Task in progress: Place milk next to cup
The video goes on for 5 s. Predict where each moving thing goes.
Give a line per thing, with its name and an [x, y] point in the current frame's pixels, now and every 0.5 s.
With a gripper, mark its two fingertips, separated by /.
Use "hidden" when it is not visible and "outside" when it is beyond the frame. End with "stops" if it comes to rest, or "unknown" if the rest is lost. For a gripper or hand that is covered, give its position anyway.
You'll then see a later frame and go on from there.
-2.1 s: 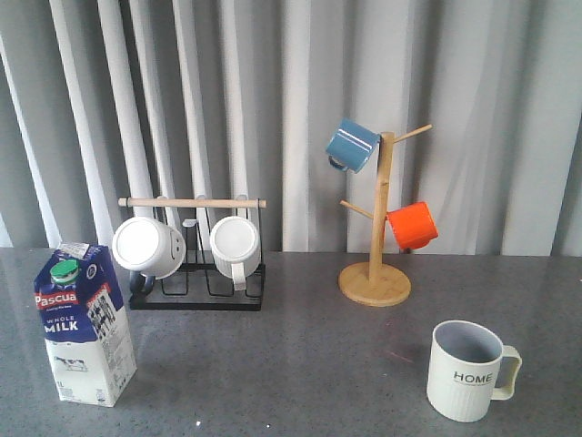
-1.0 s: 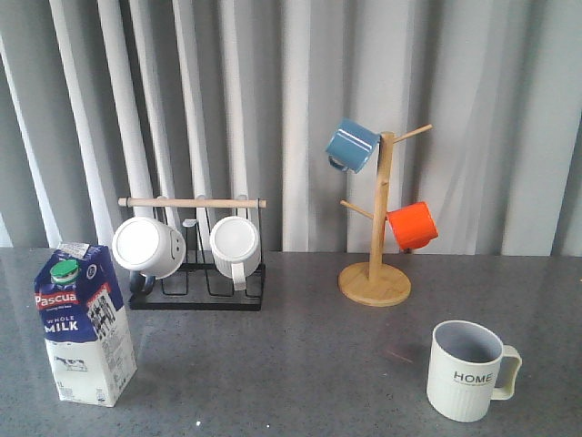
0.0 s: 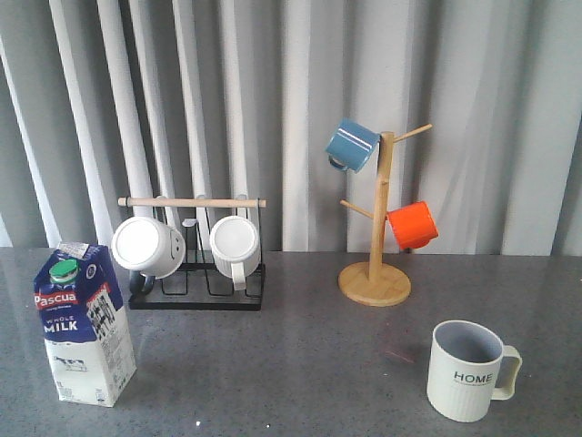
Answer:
white HOME mug: [470, 371] [470, 371] [470, 371] [470, 371] [470, 371] [470, 371] [470, 371] [467, 370] [425, 372] [327, 377] [314, 372]
robot's right gripper: outside outside outside [577, 383]/outside [514, 409]/[566, 400] [533, 389]/outside [519, 391]/[567, 386] [507, 374]/[550, 372] [460, 351]/[462, 351] [357, 354]/[359, 355] [344, 358]/[352, 359]

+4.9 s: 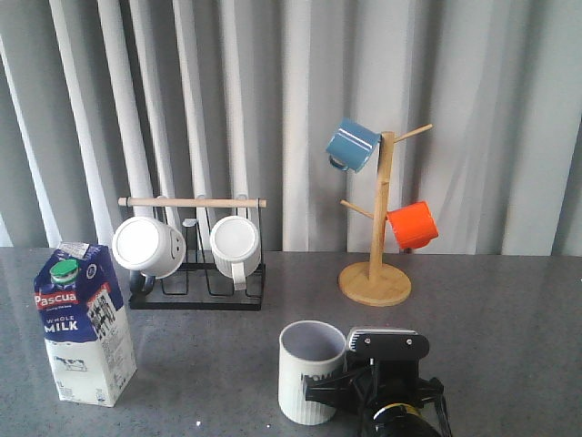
robot's left gripper: outside outside outside outside outside outside outside outside outside/[55, 244] [37, 278]/[88, 278] [52, 287]/[90, 287]
robot's right gripper: [348, 352]/[351, 353] [344, 373]/[365, 371] [406, 349]/[429, 339] [559, 272]/[568, 270] [568, 283]/[569, 283] stops

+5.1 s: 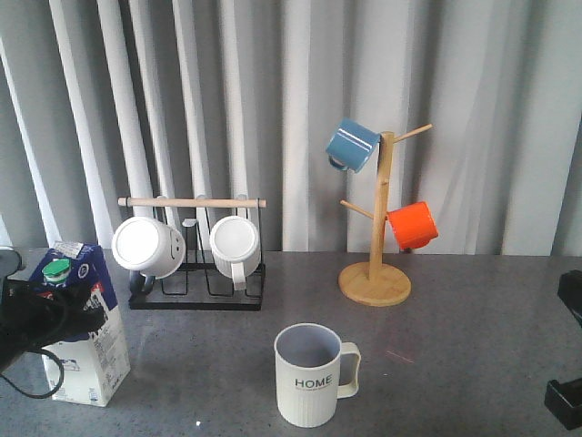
blue and white milk carton: [80, 324] [78, 320] [89, 323] [143, 303] [198, 307] [233, 335] [233, 341] [228, 338] [231, 338] [238, 337] [243, 340]
robot's left gripper: [56, 288]/[87, 288] [58, 284]/[85, 284] [65, 288]/[91, 285] [124, 266]/[152, 266] [184, 267]/[213, 266] [218, 295]/[246, 296] [217, 305]/[245, 302] [208, 303]/[236, 300] [212, 295]/[240, 294] [217, 296]/[245, 295] [227, 304]/[255, 303]

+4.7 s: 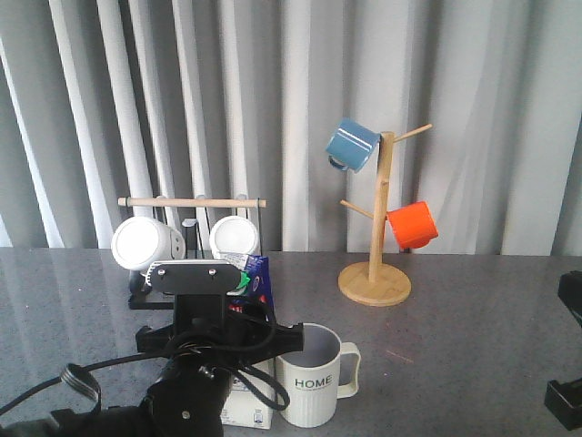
robot's left gripper: [226, 302]/[254, 302] [224, 306]/[251, 303] [218, 320]/[276, 316] [184, 233]/[237, 226] [175, 179]/[175, 179] [235, 192]/[235, 192] [192, 274]/[192, 274] outside outside stops

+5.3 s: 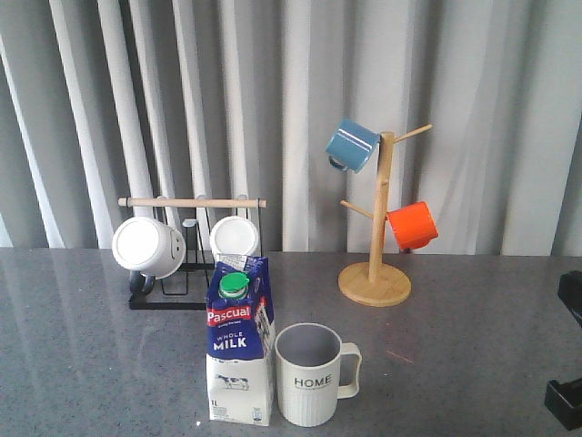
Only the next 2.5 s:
robot's right gripper: [568, 284]/[568, 284] [580, 312]/[580, 312] outside outside stops

